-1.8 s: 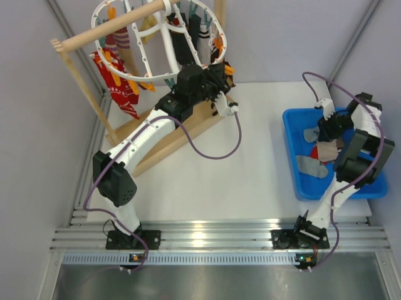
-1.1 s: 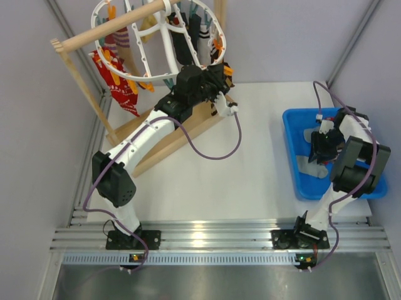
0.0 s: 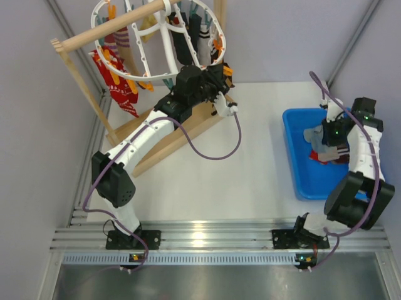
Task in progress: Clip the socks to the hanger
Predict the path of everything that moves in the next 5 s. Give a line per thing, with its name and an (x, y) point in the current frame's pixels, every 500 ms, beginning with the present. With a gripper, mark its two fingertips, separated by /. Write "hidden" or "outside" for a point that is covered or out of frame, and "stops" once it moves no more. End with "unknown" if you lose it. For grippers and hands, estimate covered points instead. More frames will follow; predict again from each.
grey sock: (321, 141) (314, 103) (274, 76) (247, 75) (240, 73) (239, 72) (239, 71) (239, 71) (238, 72) (235, 77) (235, 78)
robot's right gripper: (324, 143)/(324, 143) (315, 101)/(316, 101) (271, 80)/(272, 80) (247, 80)/(247, 80) (243, 74)/(243, 73) (241, 74)/(241, 73) (241, 73)/(241, 73) (240, 72)/(240, 72) (240, 73)/(240, 73) (237, 78)/(238, 78) (237, 79)/(237, 78)

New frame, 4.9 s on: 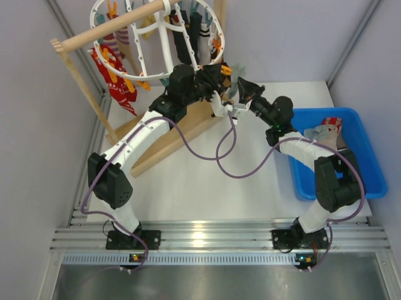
grey sock: (235, 78) (234, 77) (234, 78) (237, 76) (240, 73) (242, 69) (243, 63) (239, 65) (237, 67) (234, 69) (241, 66)
robot's right gripper: (237, 79)/(237, 78) (236, 77)/(237, 77) (237, 78)/(237, 77) (238, 78)/(238, 78) (242, 73)/(242, 73) (242, 71)/(243, 70) (245, 63)/(245, 63) (241, 67)/(241, 67) (239, 68)/(240, 67) (236, 71)/(236, 70) (243, 68)/(244, 68)

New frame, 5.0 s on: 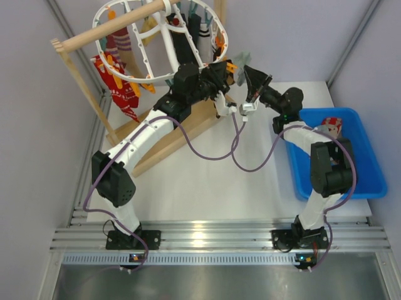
white round clip hanger: (160, 37) (160, 37) (160, 37) (160, 37) (160, 37) (160, 37) (160, 38) (161, 38) (166, 46) stops
robot's left gripper: (227, 65)/(225, 67) (226, 65)/(225, 68) (226, 65)/(225, 68) (226, 65)/(225, 67) (227, 65)/(225, 67) (227, 65)/(226, 68) (227, 65)/(226, 67) (227, 65)/(225, 68) (233, 70)/(228, 79) (226, 76)/(221, 87) (221, 75)/(218, 88)
robot's right gripper: (244, 67)/(244, 67) (241, 68)/(241, 68) (242, 67)/(242, 66) (240, 71)/(240, 70) (239, 71)/(239, 71) (240, 67)/(240, 66) (238, 66)/(238, 66) (238, 66)/(238, 66) (235, 65)/(236, 65) (238, 64)/(239, 59) (250, 75)/(257, 62)

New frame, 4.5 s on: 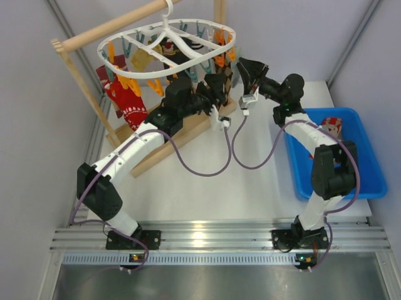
robot's left gripper: (226, 76)/(221, 87) (221, 75)/(218, 88) (217, 82)/(215, 95) (208, 84)/(210, 100) (208, 80)/(221, 97) (218, 63)/(231, 64) (216, 54)/(228, 50) (215, 61)/(228, 58) (212, 65)/(226, 60) (212, 67)/(225, 60) (210, 69)/(225, 60)
robot's right gripper: (238, 64)/(239, 59) (250, 75)/(257, 62) (233, 77)/(238, 64) (219, 72)/(224, 62) (217, 65)/(223, 56) (219, 63)/(220, 61) (220, 63)/(222, 61) (221, 69)/(222, 67) (221, 69)/(223, 67) (219, 71)/(220, 69) (217, 72)/(219, 70)

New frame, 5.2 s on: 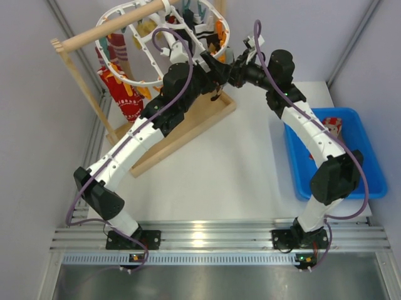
white round clip hanger: (162, 42) (162, 40) (162, 39) (161, 39) (161, 38) (161, 37) (161, 36) stops
wooden rack: (148, 94) (147, 93) (147, 92) (146, 90) (146, 89) (146, 87) (145, 85) (145, 84) (145, 83) stops
robot's left gripper: (210, 76)/(228, 66) (207, 74)/(226, 65) (211, 62)/(225, 49) (208, 65)/(220, 52) (207, 65)/(219, 53) (203, 70)/(216, 58) (201, 63)/(211, 52) (203, 63)/(212, 50) (206, 71)/(216, 57) (208, 68)/(217, 54) (206, 62)/(215, 51)
robot's right gripper: (217, 71)/(219, 69) (219, 66)/(221, 65) (218, 67)/(219, 66) (217, 68)/(219, 67) (217, 68)/(219, 67) (218, 66)/(219, 65) (218, 63)/(219, 62) stops

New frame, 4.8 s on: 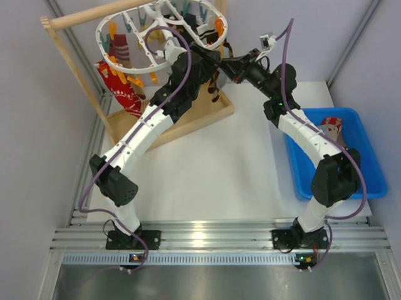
grey sock: (222, 69) (221, 68) (220, 66) (211, 66) (217, 72) (222, 77) (222, 77) (219, 77) (215, 76) (211, 75) (207, 77)
white round clip hanger: (161, 34) (159, 32) (158, 31) (155, 31) (157, 34) (159, 38) (160, 40) (160, 41) (158, 41) (155, 40) (153, 40)
robot's left gripper: (208, 63)/(216, 52) (206, 60)/(214, 51) (202, 56)/(209, 49) (200, 52)/(204, 48) (200, 55)/(208, 50) (197, 81)/(214, 80) (207, 112)/(219, 125) (209, 105)/(215, 132) (210, 81)/(206, 102) (205, 62)/(198, 78) (208, 56)/(201, 69)
robot's right gripper: (219, 60)/(220, 59) (218, 63)/(219, 62) (217, 68)/(221, 64) (222, 67)/(228, 60) (222, 60)/(228, 52) (229, 61)/(236, 51) (221, 63)/(226, 54) (208, 65)/(213, 55) (202, 63)/(208, 54) (203, 61)/(204, 58) (203, 64)/(204, 61)

